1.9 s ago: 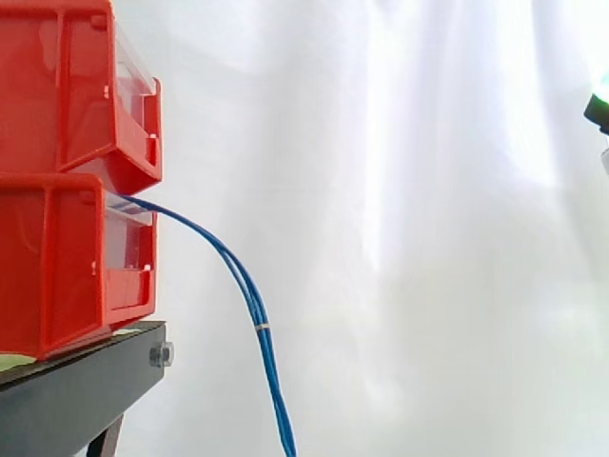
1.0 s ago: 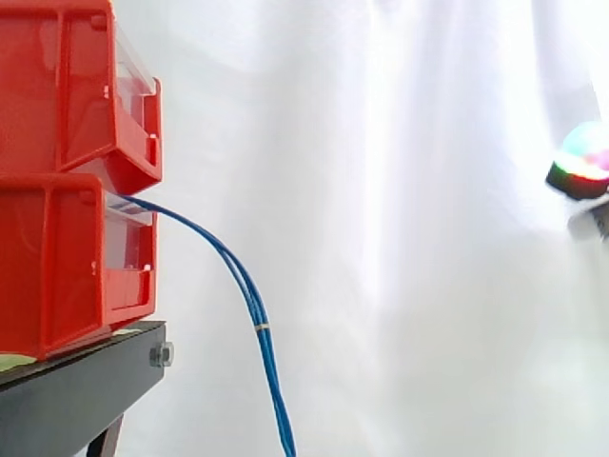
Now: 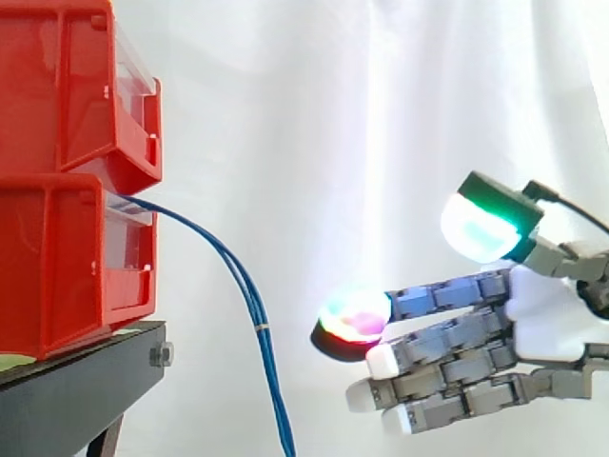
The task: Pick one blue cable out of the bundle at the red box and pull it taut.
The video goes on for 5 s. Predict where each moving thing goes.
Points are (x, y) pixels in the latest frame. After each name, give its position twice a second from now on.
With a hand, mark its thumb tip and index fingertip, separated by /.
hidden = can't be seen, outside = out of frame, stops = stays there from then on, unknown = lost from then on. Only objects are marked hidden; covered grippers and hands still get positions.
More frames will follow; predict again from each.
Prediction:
blue cable with tape marker: (253, 300) (253, 300) (253, 300) (253, 300) (254, 300) (257, 298) (260, 296) (263, 294) (268, 292) stops
blue cable: (249, 301) (249, 301) (249, 301) (249, 301) (250, 301) (253, 300) (256, 300) (261, 298) (265, 296) (270, 293) (271, 294)
blue cable: (257, 298) (257, 298) (257, 298) (257, 298) (258, 298) (260, 296) (264, 295) (268, 293) (273, 290) stops
five-fingered robot hand: (451, 221)/(324, 316) (394, 242)/(259, 318) (344, 269)/(202, 331) (324, 316)/(191, 371) (323, 318)/(213, 359) (315, 321)/(210, 356) (307, 324)/(208, 353) (301, 318)/(214, 349) (303, 294)/(221, 339) (291, 283)/(226, 323) (278, 277)/(222, 308)

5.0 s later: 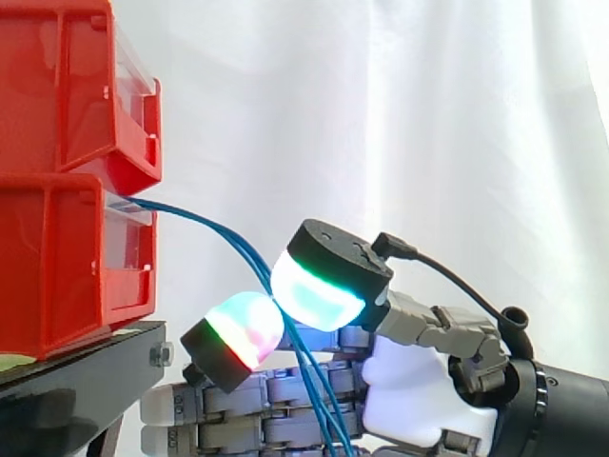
blue cable with tape marker: (270, 289) (280, 285) (289, 282) (289, 285) (291, 287) (295, 284) (297, 281) (301, 276) (297, 277) (290, 281) (283, 287)
blue cable: (271, 294) (281, 288) (290, 286) (292, 290) (296, 293) (305, 295) (310, 294) (315, 292) (309, 291) (299, 294) (289, 298)
blue cable: (276, 288) (284, 283) (292, 281) (293, 284) (296, 286) (301, 287) (304, 287) (307, 283) (302, 282) (294, 286) (285, 291)
five-fingered robot hand: (278, 277)/(222, 308) (285, 260)/(229, 293) (289, 240)/(239, 288) (285, 249)/(245, 289) (282, 252)/(250, 288) (281, 246)/(254, 284) (279, 241)/(256, 279) (288, 229)/(257, 273) (288, 235)/(257, 278) (284, 247)/(255, 289) (279, 260)/(252, 300)

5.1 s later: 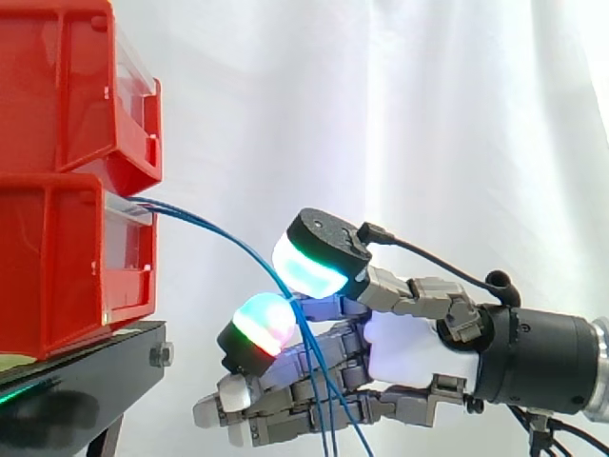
blue cable with tape marker: (283, 287) (270, 292) (263, 295) stops
blue cable: (289, 298) (274, 300) (267, 302) stops
blue cable: (286, 291) (274, 296) (268, 298) stops
five-fingered robot hand: (280, 258)/(252, 299) (283, 239)/(255, 277) (287, 276)/(254, 312) (292, 297)/(240, 333) (290, 324)/(225, 361) (288, 321)/(220, 360) (283, 316)/(221, 348) (280, 314)/(218, 344) (277, 311)/(215, 340) (274, 306)/(212, 333) (266, 309)/(212, 324)

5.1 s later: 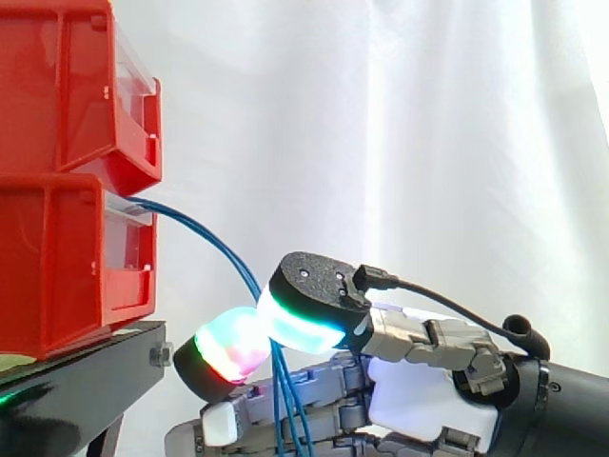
blue cable with tape marker: (261, 297) (262, 296) (266, 294) (270, 291) (269, 299) (298, 282) (319, 266) (324, 261) (329, 255) (326, 252) (322, 249)
blue cable: (264, 304) (265, 303) (270, 301) (274, 299) (275, 307) (311, 296) (339, 285) (349, 282) (359, 279) (354, 277) (350, 275)
blue cable: (265, 299) (266, 299) (271, 297) (275, 295) (273, 303) (306, 291) (332, 278) (338, 273) (345, 268) (341, 266) (337, 264)
five-fingered robot hand: (265, 310)/(212, 323) (273, 294)/(217, 315) (271, 285)/(220, 302) (269, 276)/(224, 289) (277, 298)/(237, 315) (296, 272)/(265, 288) (309, 245)/(281, 259) (313, 237)/(287, 251) (318, 228)/(293, 244) (315, 228)/(292, 244) (313, 227)/(291, 244)

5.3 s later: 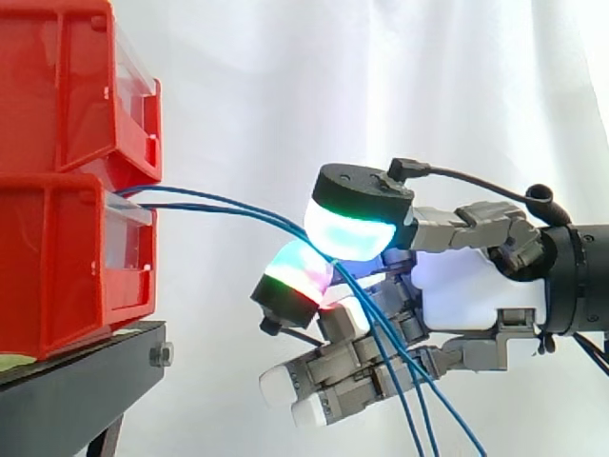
blue cable with tape marker: (320, 248) (334, 261) (330, 257) (332, 250) (334, 244) (335, 239) (334, 238) (332, 235) (332, 230) stops
blue cable: (347, 274) (378, 288) (396, 286) (392, 282) (389, 278) (384, 275) (379, 271) (380, 269) (385, 270) (382, 269) (379, 267)
blue cable: (335, 263) (349, 271) (347, 264) (349, 259) (351, 255) (352, 252) (351, 251) (350, 248) (348, 244) stops
five-fingered robot hand: (311, 227)/(290, 244) (310, 228)/(287, 248) (309, 227)/(286, 247) (311, 209)/(285, 239) (314, 192)/(284, 232) (312, 185)/(285, 228) (304, 194)/(288, 228) (306, 203)/(292, 224) (317, 207)/(293, 218) (309, 180)/(291, 217) (298, 178)/(291, 218)

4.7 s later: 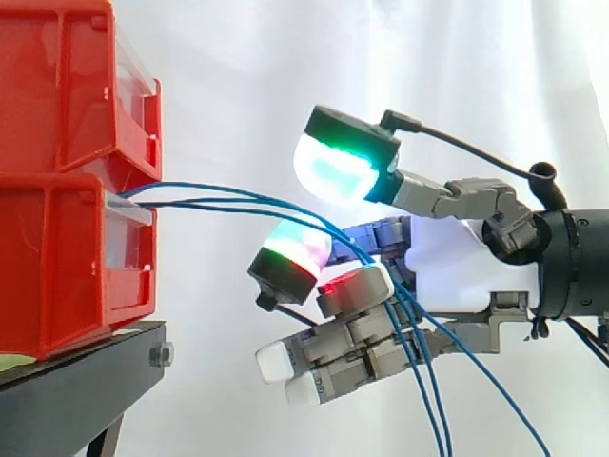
blue cable with tape marker: (335, 229) (337, 231) (338, 233) (339, 231) (338, 228) (340, 228) (340, 228) (337, 226) (332, 231) (324, 234) (322, 230)
blue cable: (379, 268) (380, 267) (382, 266) (382, 262) (386, 262) (214, 309) (255, 307) (250, 308) stops
blue cable: (350, 242) (352, 243) (357, 245) (356, 242) (358, 241) (248, 301) (255, 303) (248, 301) stops
five-fingered robot hand: (302, 163)/(290, 217) (296, 189)/(292, 218) (303, 186)/(292, 218) (298, 171)/(291, 216) (297, 185)/(290, 214) (321, 174)/(290, 211) (292, 160)/(290, 210) (293, 166)/(290, 212) (289, 178)/(283, 215) (285, 195)/(275, 217) (285, 193)/(274, 215)

